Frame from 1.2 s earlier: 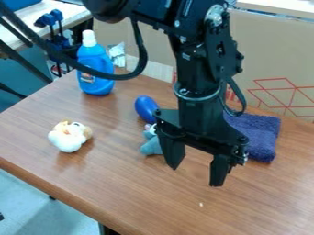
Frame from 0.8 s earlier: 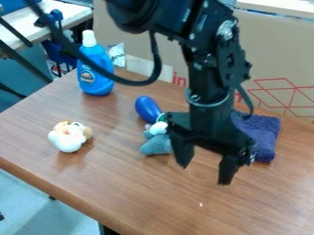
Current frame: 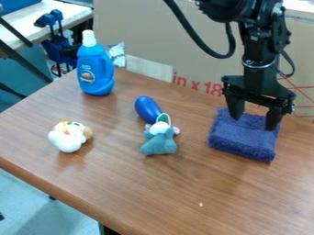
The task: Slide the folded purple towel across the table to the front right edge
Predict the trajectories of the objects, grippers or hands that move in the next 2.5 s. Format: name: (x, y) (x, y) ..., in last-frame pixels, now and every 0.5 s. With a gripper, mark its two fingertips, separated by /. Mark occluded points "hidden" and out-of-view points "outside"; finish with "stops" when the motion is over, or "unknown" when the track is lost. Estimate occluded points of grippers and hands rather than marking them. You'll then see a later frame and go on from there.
folded purple towel: (244, 134) (244, 135) (241, 138) (238, 168) (238, 213) (221, 225)
black robot gripper: (236, 120)/(269, 130) (231, 129)/(264, 141) (222, 143)/(254, 155) (218, 178)/(256, 187) (218, 230)/(263, 233) (197, 233)/(243, 233)

